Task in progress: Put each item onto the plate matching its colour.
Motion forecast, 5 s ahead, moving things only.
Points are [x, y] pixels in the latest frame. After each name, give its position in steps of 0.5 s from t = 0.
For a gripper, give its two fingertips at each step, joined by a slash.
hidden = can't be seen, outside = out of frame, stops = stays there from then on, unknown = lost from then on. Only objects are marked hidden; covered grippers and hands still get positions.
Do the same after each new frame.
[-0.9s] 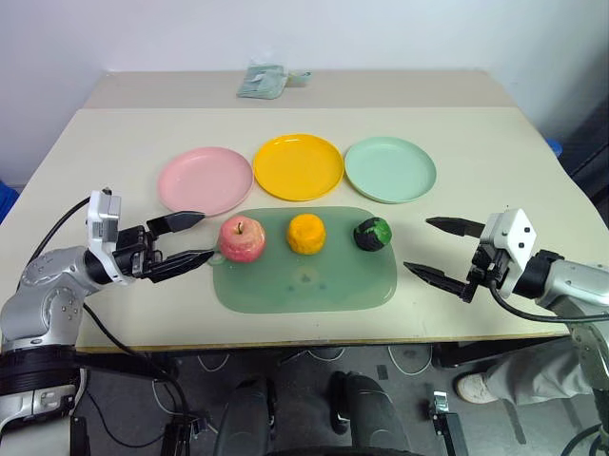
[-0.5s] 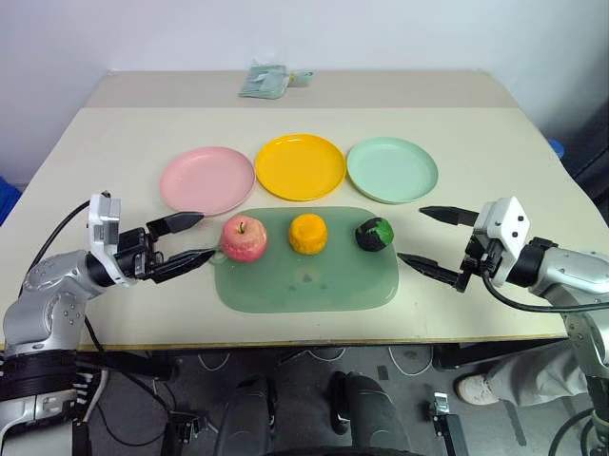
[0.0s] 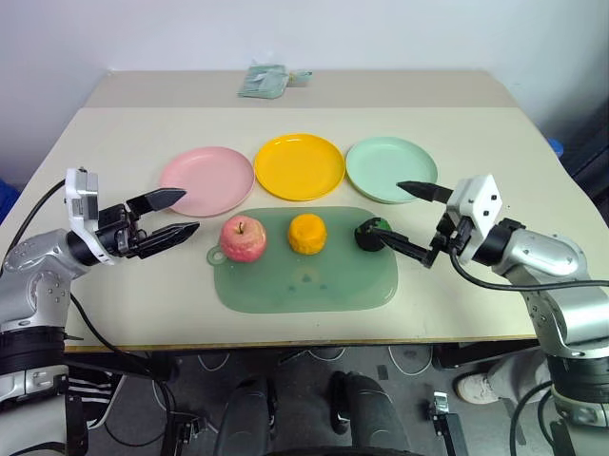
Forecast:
pink-red apple: [243, 238] [243, 238] [244, 242] [230, 231] [209, 209] [188, 188] [181, 183] stops
yellow-orange fruit: [306, 234] [306, 234] [306, 234] [306, 234] [306, 234] [306, 234] [306, 234] [304, 234] [302, 179] [296, 164] [292, 168]
left gripper: [187, 192]/[200, 224] [226, 202]/[237, 236] [252, 211]/[263, 245] [241, 197]/[258, 227] [214, 169]/[240, 190] [186, 140]/[221, 153] [213, 166]/[231, 192] [226, 192]/[233, 226] [213, 172]/[230, 204] [207, 162]/[227, 194] [219, 171]/[231, 204]
right gripper: [397, 184]/[369, 229] [364, 191]/[340, 237] [351, 204]/[330, 253] [347, 197]/[324, 242] [344, 181]/[317, 221] [342, 165]/[310, 201] [325, 179]/[296, 214] [312, 209]/[287, 240] [309, 164]/[285, 186] [323, 128]/[292, 148] [372, 167]/[340, 192]

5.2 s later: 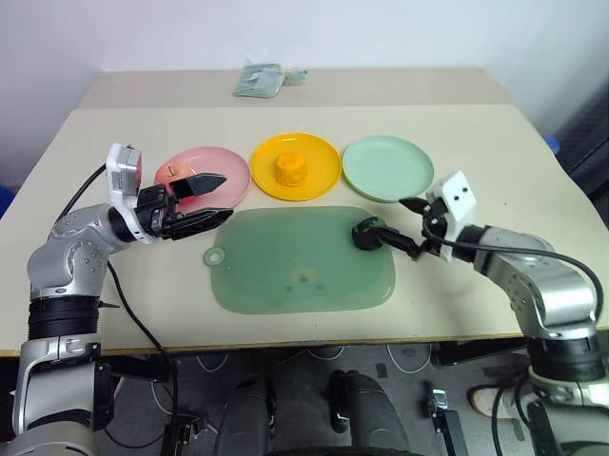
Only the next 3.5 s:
dark mangosteen with green top: [373, 234] [373, 234] [373, 228] [372, 221] [372, 214] [373, 147] [364, 156] [361, 160]
left gripper: [227, 179]/[234, 211] [233, 180]/[239, 213] [229, 178]/[237, 211] [227, 177]/[235, 211] [225, 177]/[233, 210] [229, 168]/[247, 196] [223, 177]/[238, 207] [236, 194]/[244, 225]
right gripper: [399, 200]/[368, 229] [390, 219]/[359, 238] [384, 217]/[356, 233] [383, 212]/[356, 226] [383, 206]/[357, 219] [381, 138]/[357, 153] [379, 150]/[350, 183] [391, 198]/[368, 240]

